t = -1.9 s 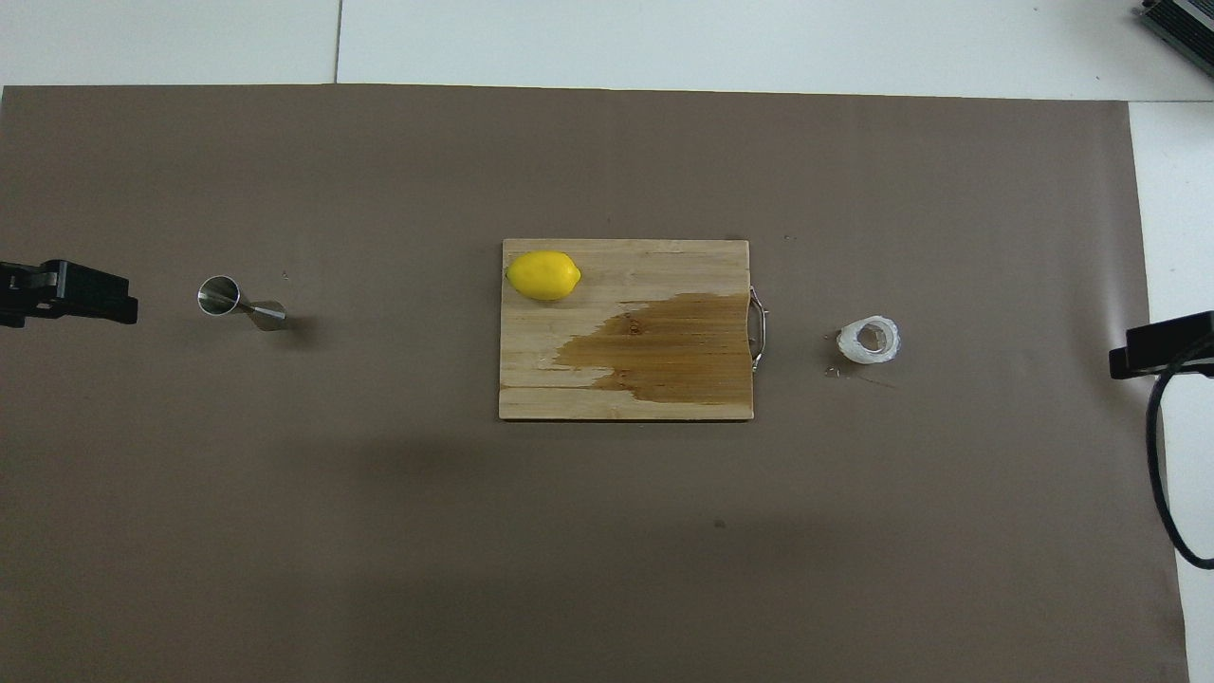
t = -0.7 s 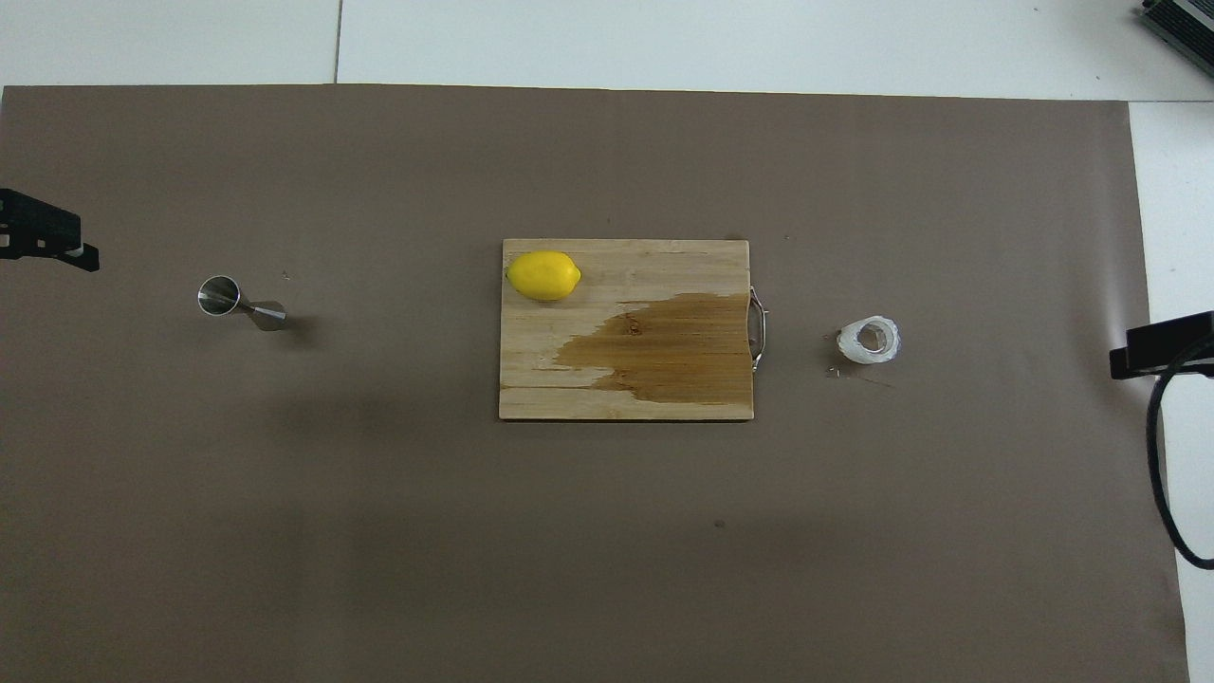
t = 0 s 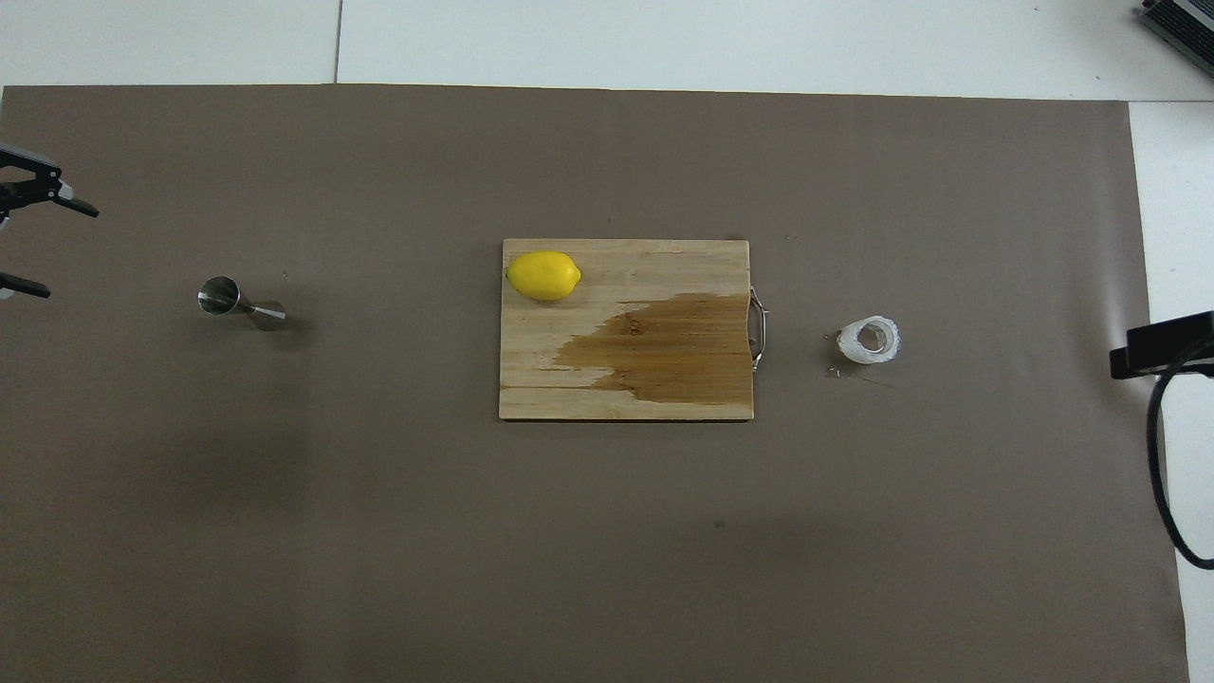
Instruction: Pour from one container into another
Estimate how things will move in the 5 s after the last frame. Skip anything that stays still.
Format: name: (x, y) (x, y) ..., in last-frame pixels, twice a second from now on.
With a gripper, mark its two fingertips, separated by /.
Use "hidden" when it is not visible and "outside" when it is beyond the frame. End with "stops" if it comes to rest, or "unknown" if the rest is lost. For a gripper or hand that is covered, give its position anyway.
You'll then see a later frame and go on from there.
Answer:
robot's left gripper: (86, 213)/(41, 286) (102, 213)/(74, 288) (125, 193)/(111, 270) (146, 220)/(143, 294) (189, 247)/(193, 317) (187, 258)/(194, 326) (218, 268)/(226, 334) (230, 271)/(242, 337) (242, 275)/(257, 340) (246, 272)/(263, 329) (251, 282)/(263, 320)

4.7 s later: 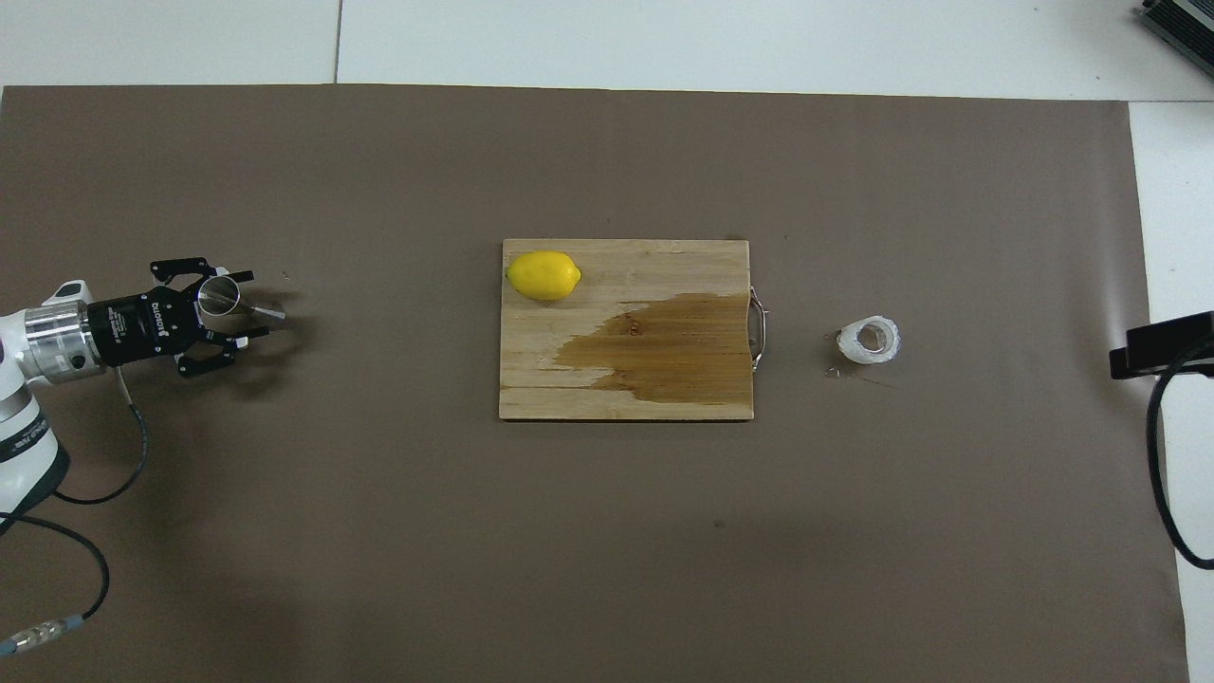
steel jigger: (241, 304) (241, 302) (235, 288) (310, 255) (414, 237) (523, 247) (583, 282) (614, 314) stops
robot's left gripper: (248, 275)/(263, 325) (257, 291)/(262, 306) (251, 275)/(256, 290) (312, 237)/(317, 253) (429, 220)/(434, 238) (542, 240)/(549, 256) (600, 273)/(609, 288) (621, 305)/(630, 319) (620, 306)/(629, 320) (619, 300)/(635, 324) (595, 281)/(631, 340)

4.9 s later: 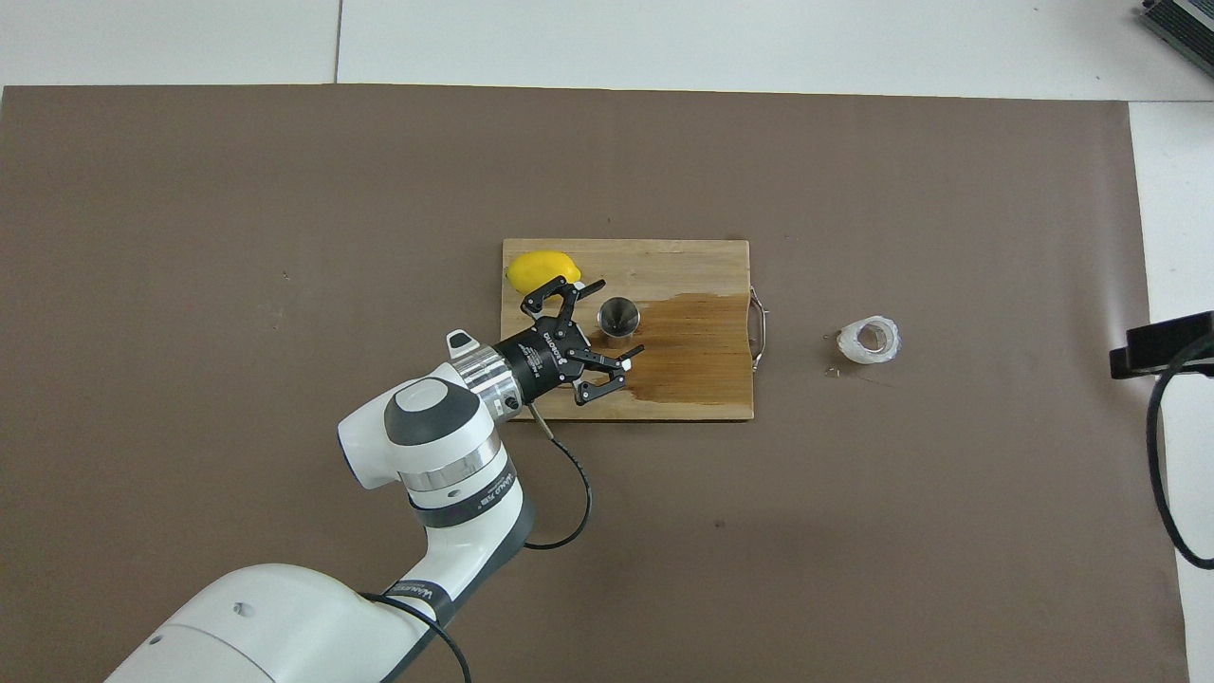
robot's left gripper: (600, 282)/(636, 340) (589, 283)/(619, 345) (579, 304)/(598, 369) (573, 318)/(579, 385) (573, 339)/(560, 403) (509, 340)/(469, 392) (421, 323)/(352, 353) (317, 276)/(234, 279) (234, 298)/(135, 294) (224, 298)/(125, 292) (200, 304)/(101, 299)
robot's right gripper: outside/(1123, 366) outside/(1123, 366) outside/(1123, 368) outside/(1142, 380) outside/(1195, 384) outside/(1206, 353) (1187, 266)/(1139, 348) (1043, 275)/(1026, 344) (949, 305)/(941, 368) (891, 315)/(887, 376) (867, 309)/(862, 370)

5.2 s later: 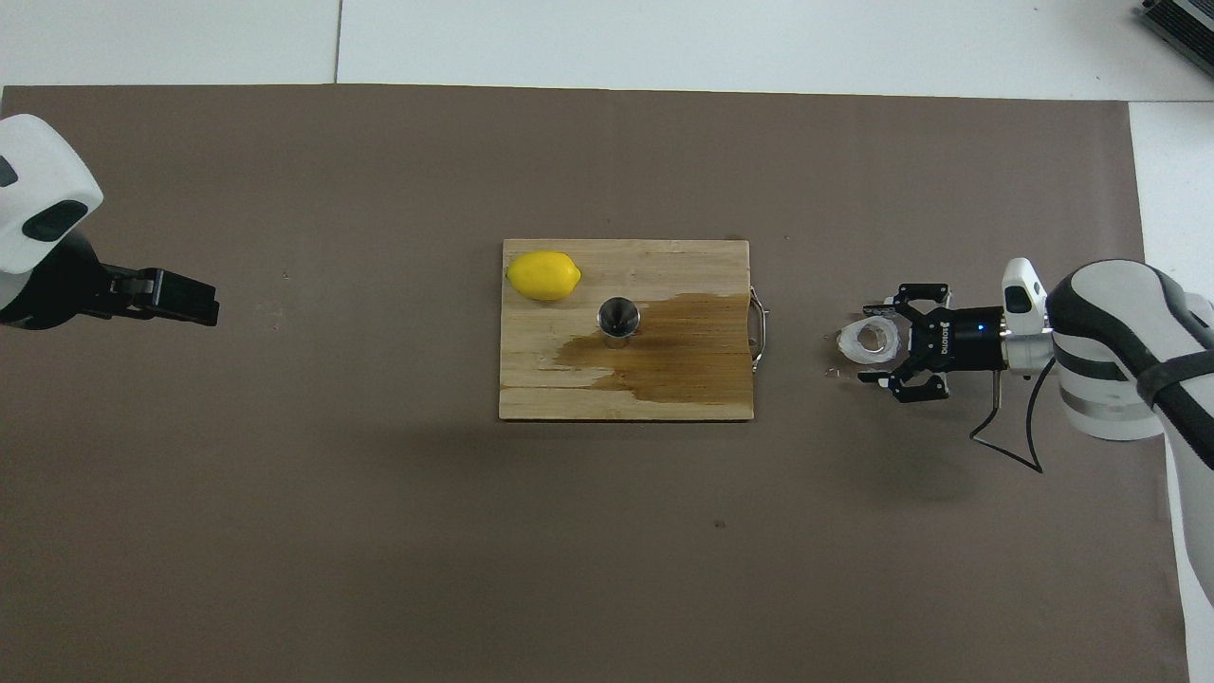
small clear cup: (867, 341) (865, 328) (850, 323) (788, 299) (715, 291) (682, 300) (673, 305) (662, 307) (649, 317) stops
robot's right gripper: (864, 311)/(859, 372) (856, 312)/(851, 346) (839, 304)/(835, 339) (774, 271)/(766, 308) (715, 275)/(705, 313) (688, 282)/(680, 321) (671, 290)/(665, 330) stops

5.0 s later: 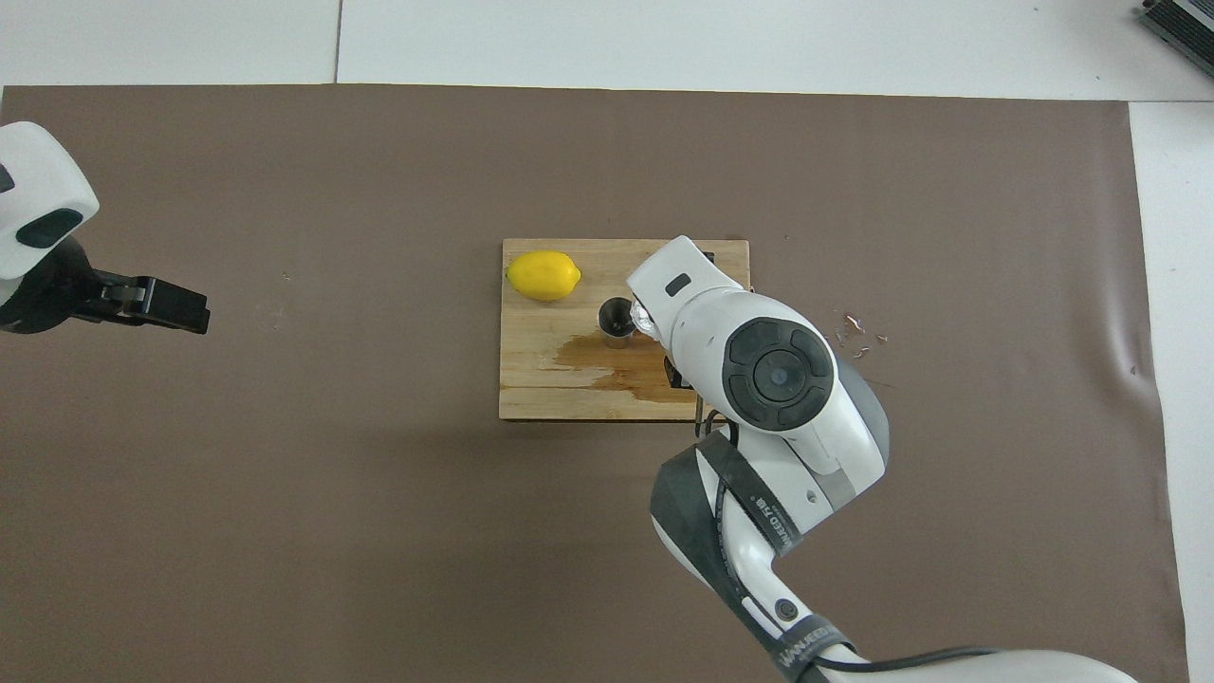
small clear cup: (653, 315) hidden hidden hidden hidden hidden (676, 290) (731, 266) (814, 279) (869, 331) (864, 354)
robot's right gripper: (679, 286)/(674, 327) (681, 289)/(676, 330) (678, 295)/(673, 336) (679, 295)/(673, 336) (679, 292)/(671, 333) (682, 282)/(672, 323) (699, 272)/(683, 313) (740, 250)/(724, 290) (813, 260)/(802, 299) (872, 316)/(865, 352) (856, 335)/(850, 370)

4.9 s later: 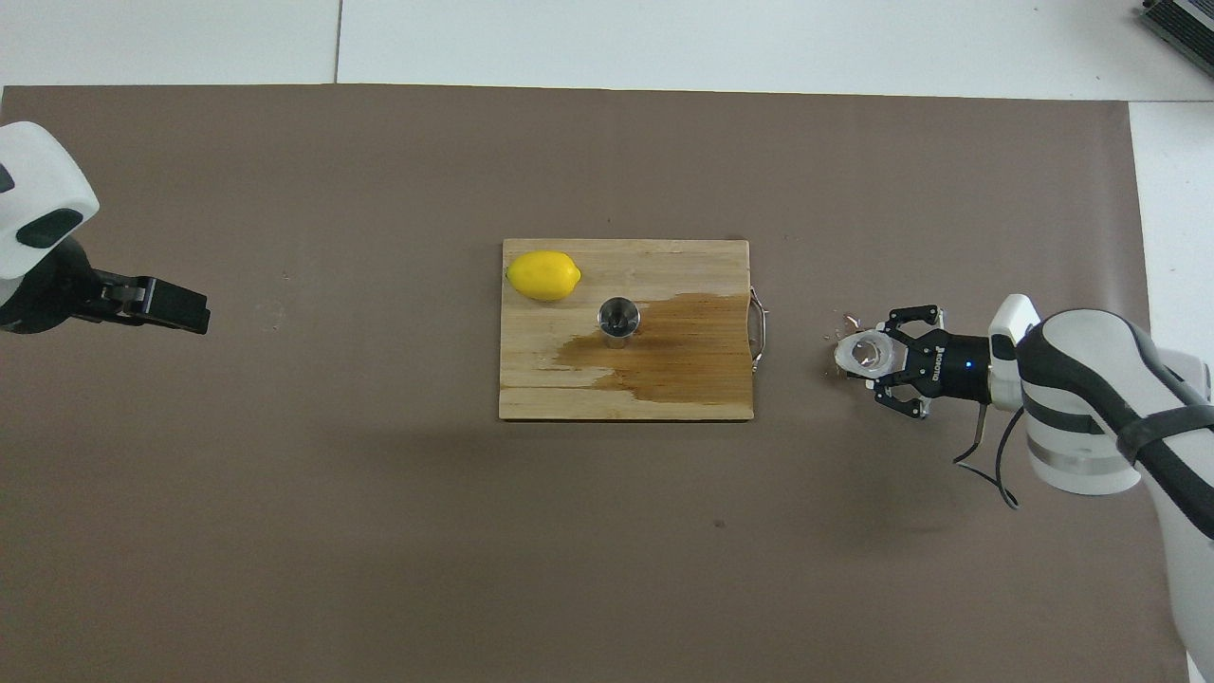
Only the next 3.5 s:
robot's right gripper: (855, 335)/(849, 370) (864, 321)/(854, 378) (896, 306)/(881, 372) (906, 332)/(879, 388) (962, 354)/(911, 394) (1012, 409)/(934, 415) (1089, 379)/(984, 374) (1138, 331)/(1029, 322)

